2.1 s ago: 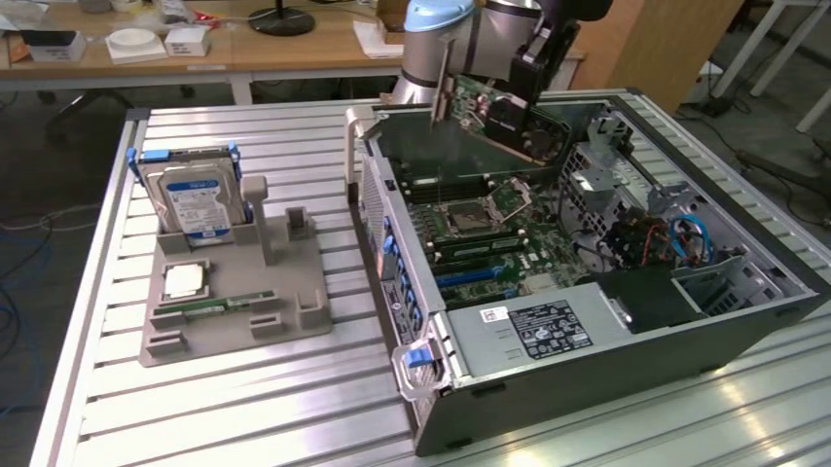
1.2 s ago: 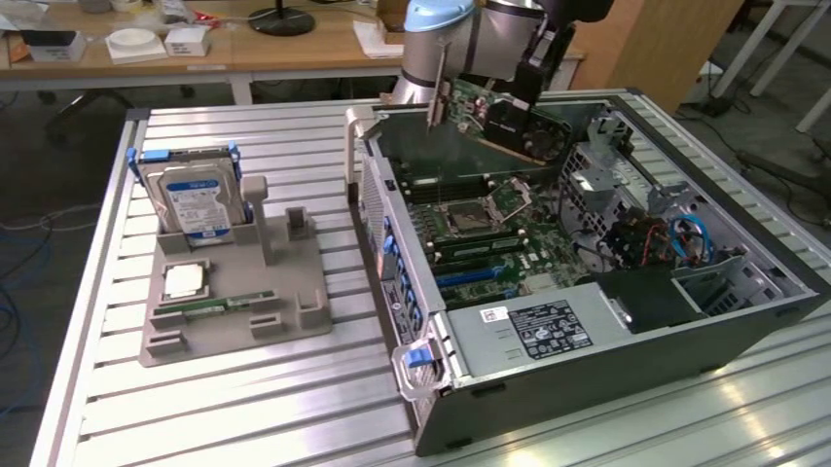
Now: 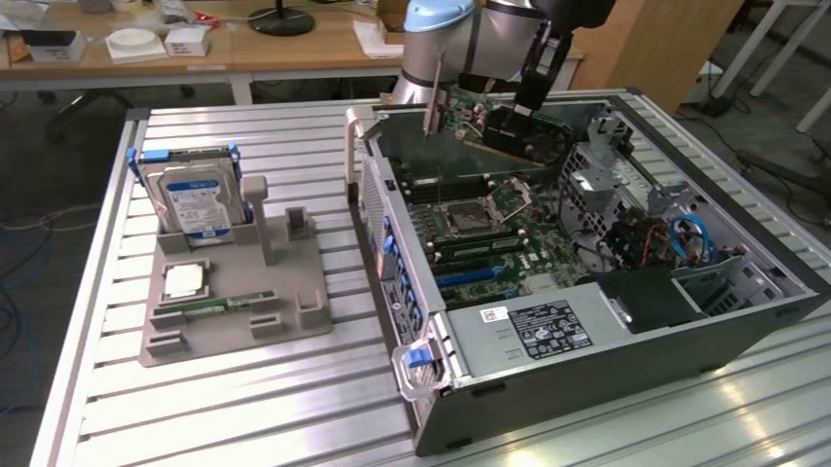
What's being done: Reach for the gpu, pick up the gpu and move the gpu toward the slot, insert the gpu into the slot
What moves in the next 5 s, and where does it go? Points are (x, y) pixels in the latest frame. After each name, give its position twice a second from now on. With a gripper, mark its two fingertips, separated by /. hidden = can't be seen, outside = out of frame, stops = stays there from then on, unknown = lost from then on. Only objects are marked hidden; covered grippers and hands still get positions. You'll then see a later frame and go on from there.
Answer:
green and black graphics card: (499, 127) (498, 130) (497, 135) (496, 139) (495, 143) (494, 147) (493, 150) (492, 154) (492, 159) (492, 163) (492, 168)
gripper: (517, 122)/(514, 129) (516, 126)/(514, 133) (515, 130)/(514, 137) (514, 132)/(514, 140) (513, 134)/(513, 142) (512, 138)/(513, 146) (511, 142)/(513, 150) (512, 146)/(514, 155) (513, 150)/(515, 159) (513, 156)/(515, 164) (512, 160)/(515, 169)

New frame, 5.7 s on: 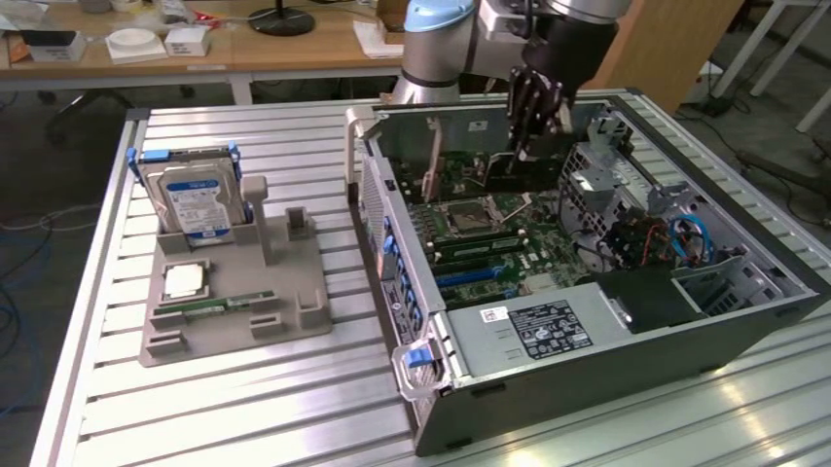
green and black graphics card: (492, 174) (494, 178) (494, 184) (493, 190) (492, 195) (494, 198) (496, 202) (495, 206) (494, 210) stops
gripper: (511, 164)/(516, 173) (511, 167)/(516, 175) (510, 173)/(515, 182) (509, 179)/(514, 188) (509, 185)/(514, 194) (510, 190)/(516, 199) (514, 191)/(519, 200) (516, 193)/(521, 202) (516, 197)/(521, 206) stops

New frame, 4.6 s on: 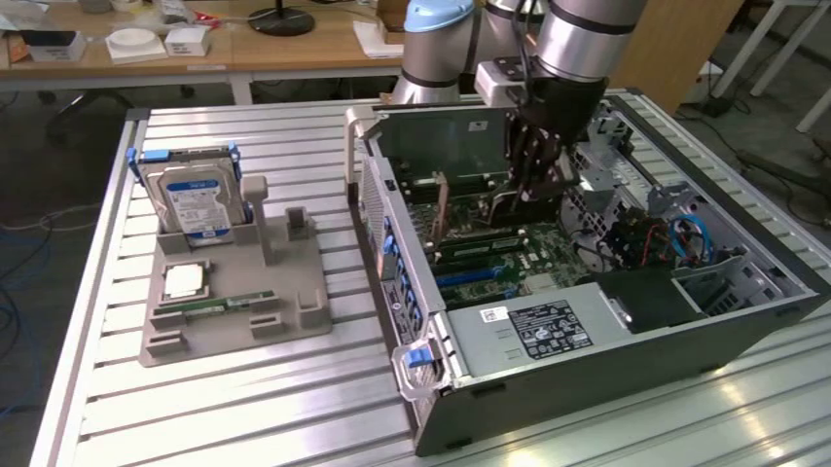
green and black graphics card: (493, 213) (493, 214) (492, 215) (492, 216) (491, 218) (490, 219) (490, 221) (489, 224) (487, 228) stops
gripper: (514, 201)/(519, 210) (513, 203)/(519, 212) (513, 205)/(518, 214) (512, 206)/(517, 215) (510, 208)/(515, 217) (509, 210)/(514, 219) (507, 211)/(512, 220) (505, 213)/(510, 222) (502, 216)/(507, 225) (503, 220)/(509, 229) (506, 225)/(511, 234)

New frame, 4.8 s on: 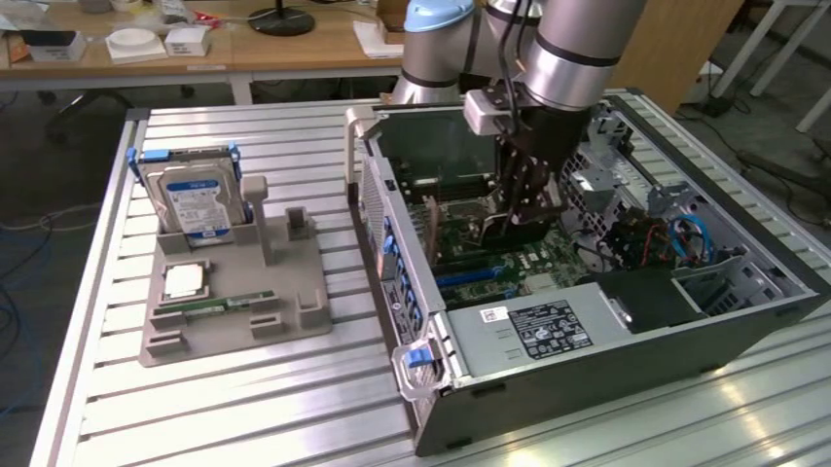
green and black graphics card: (488, 233) (486, 236) (484, 239) (483, 241) (481, 243) (479, 244) (477, 246) (475, 248) (474, 252) stops
gripper: (505, 223)/(510, 232) (503, 227)/(508, 236) (500, 228)/(505, 238) (499, 232)/(504, 241) (497, 234)/(502, 243) (494, 235)/(499, 245) (491, 237)/(495, 247) (489, 241)/(494, 251) (488, 244)/(492, 254) stops

